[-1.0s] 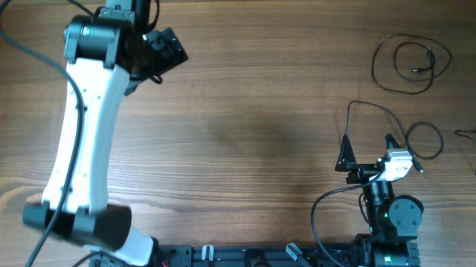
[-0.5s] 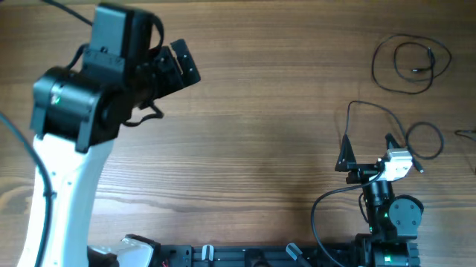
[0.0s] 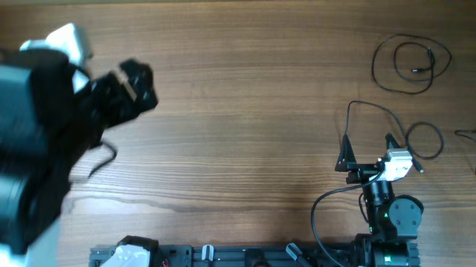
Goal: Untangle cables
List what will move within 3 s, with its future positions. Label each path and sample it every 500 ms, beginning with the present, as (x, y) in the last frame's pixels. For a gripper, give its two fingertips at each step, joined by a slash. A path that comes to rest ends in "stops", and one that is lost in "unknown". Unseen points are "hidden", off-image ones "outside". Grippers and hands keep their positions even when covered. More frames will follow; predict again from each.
robot's left gripper: (99, 89)/(148, 70) (101, 155)/(140, 146) (130, 140)/(164, 138) (131, 142)/(168, 141) stops

